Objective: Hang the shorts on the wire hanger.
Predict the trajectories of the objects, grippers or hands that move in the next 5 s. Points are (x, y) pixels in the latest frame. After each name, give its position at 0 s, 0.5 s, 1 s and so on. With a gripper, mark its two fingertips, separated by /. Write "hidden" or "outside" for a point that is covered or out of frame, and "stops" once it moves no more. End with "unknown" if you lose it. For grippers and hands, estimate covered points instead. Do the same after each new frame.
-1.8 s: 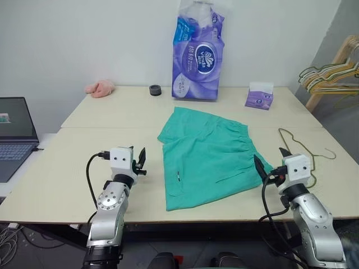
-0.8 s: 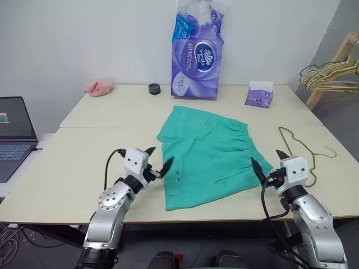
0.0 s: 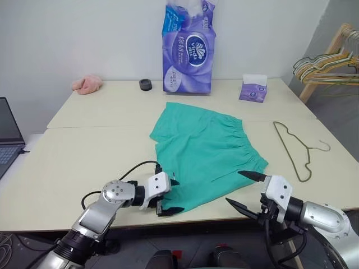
green shorts: (201, 157) (200, 159) (198, 156) (197, 154) (193, 153) (188, 171) (188, 184) (192, 185) (193, 185) (190, 186) (190, 186)
olive wire hanger: (298, 149) (298, 149) (296, 148) (294, 147) (292, 146) (292, 146) (292, 146) (295, 148) (295, 147) (290, 144) (282, 146)
left gripper: (179, 184)/(185, 209) (184, 193)/(185, 215) (179, 192)/(181, 207) (175, 190)/(177, 200) (167, 193)/(171, 197) (155, 224)/(159, 230) (156, 242)/(156, 253) (171, 203)/(174, 220) (194, 161)/(201, 185) (211, 158)/(214, 187) (210, 154)/(214, 182)
right gripper: (225, 198)/(237, 172) (226, 200)/(238, 174) (231, 187)/(238, 169) (236, 173)/(239, 165) (238, 165)/(237, 163) (241, 192)/(240, 189) (246, 214)/(242, 205) (252, 186)/(258, 173) (271, 160)/(288, 146) (292, 168)/(304, 159) (294, 168)/(299, 166)

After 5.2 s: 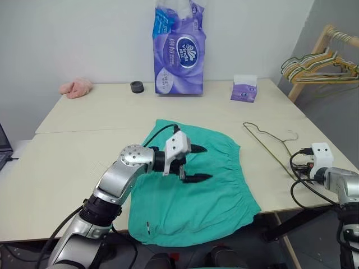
olive wire hanger: (275, 147) (249, 129) (213, 134) (204, 136) (196, 138) (196, 139) (199, 141) (205, 154) (210, 163) (209, 165) (214, 162)
left gripper: (207, 150)/(213, 176) (165, 113)/(178, 126) (165, 134)/(173, 148) (169, 149)/(173, 159) (172, 164)/(174, 169) (173, 165)/(175, 168) (175, 162)/(176, 165) (174, 166)/(176, 169) (178, 169)/(179, 172) (178, 169)/(179, 175) (180, 161)/(180, 175)
right gripper: (295, 170)/(298, 168) (279, 150)/(281, 147) (251, 134)/(251, 131) (243, 133)/(244, 130) (236, 133)/(237, 129) (234, 146)/(236, 135) (233, 171)/(239, 144) (237, 174)/(246, 149) (234, 188)/(239, 168) (236, 185)/(237, 181) (240, 186)/(242, 183)

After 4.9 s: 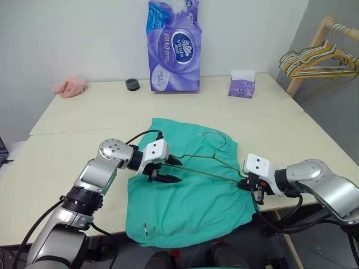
green shorts: (188, 186) (188, 186) (188, 186) (187, 186) (187, 185) (187, 184) (184, 186) (181, 188) stops
olive wire hanger: (210, 163) (231, 158) (275, 167) (274, 171) (263, 164) (249, 155) (233, 155) (216, 159) (210, 163) (206, 166) (206, 166)
left gripper: (183, 165)/(182, 180) (167, 143)/(171, 155) (175, 163)/(177, 175) (180, 161)/(182, 173) (179, 158)/(181, 171) (177, 157)/(180, 169) (179, 141)/(182, 157) (182, 131)/(183, 154) (180, 144)/(182, 163) (176, 153)/(182, 166) (177, 162)/(182, 169)
right gripper: (237, 186)/(238, 182) (255, 187)/(256, 184) (286, 214)/(288, 211) (283, 217)/(285, 214) (271, 208)/(273, 206) (255, 196)/(256, 194) (247, 190)/(248, 187) (240, 187)/(242, 184) (239, 185)/(240, 183) (237, 183)/(239, 180) (245, 188)/(250, 180)

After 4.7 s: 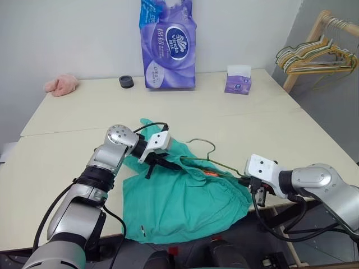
green shorts: (179, 189) (179, 190) (178, 191) (179, 191) (184, 190) (192, 188) (192, 187) (192, 188) (192, 189) (194, 189) (196, 189)
olive wire hanger: (205, 166) (207, 165) (208, 165) (207, 164) (207, 163) (207, 158) (204, 162) (203, 166) (203, 167) stops
left gripper: (176, 160)/(182, 169) (178, 164)/(182, 170) (180, 167)/(182, 170) (180, 167)/(182, 170) (180, 166)/(182, 170) (180, 166)/(182, 169) (177, 168)/(179, 172) (174, 171)/(177, 175) stops
right gripper: (237, 182)/(239, 179) (250, 192)/(258, 180) (250, 202)/(264, 186) (244, 204)/(251, 195) (245, 198)/(246, 195) (257, 188)/(258, 186) (256, 193)/(257, 191) (257, 195)/(258, 193) (257, 197)/(258, 195) (258, 194)/(260, 192) (261, 189)/(262, 187)

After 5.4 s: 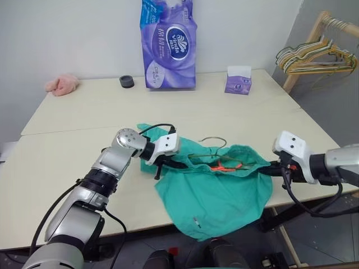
green shorts: (209, 184) (211, 183) (213, 184) (213, 184) (213, 184) (213, 184) (214, 185) (216, 185) (216, 185) (217, 184) (219, 182)
olive wire hanger: (215, 161) (218, 162) (220, 165) (220, 166) (220, 165) (219, 163) (222, 162) (224, 163) (225, 162) (226, 161) (237, 152)
left gripper: (186, 165)/(188, 168) (188, 166)/(190, 169) (191, 170)/(192, 173) (190, 169)/(192, 174) (186, 163)/(190, 175) (181, 156)/(188, 175) (174, 154)/(177, 167) (171, 158)/(173, 161) (172, 155)/(173, 161) (172, 152)/(174, 161) (174, 141)/(177, 153)
right gripper: (256, 170)/(257, 168) (249, 171)/(252, 163) (253, 183)/(261, 161) (259, 187)/(267, 166) (256, 183)/(260, 169) (252, 179)/(254, 173) (254, 179)/(256, 175) (257, 183)/(259, 179) (257, 185)/(258, 182) stops

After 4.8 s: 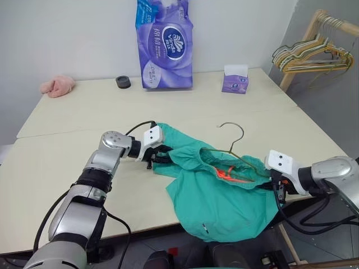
green shorts: (218, 184) (220, 179) (269, 163) (301, 160) (325, 161) (345, 161) (345, 161) (345, 158) (346, 157) (347, 163) (347, 173)
olive wire hanger: (227, 159) (249, 143) (323, 132) hidden hidden hidden hidden hidden hidden hidden hidden
left gripper: (173, 149)/(175, 162) (175, 133)/(179, 142) (232, 133)/(237, 146) (265, 132)/(270, 148) (289, 129)/(293, 147) (309, 124)/(314, 143) (321, 111)/(326, 130) (328, 100)/(332, 118) (328, 96)/(333, 115) (329, 96)/(334, 116) (322, 100)/(326, 119)
right gripper: (256, 187)/(257, 184) (260, 184)/(262, 182) (308, 175)/(309, 172) outside outside outside outside outside outside outside outside

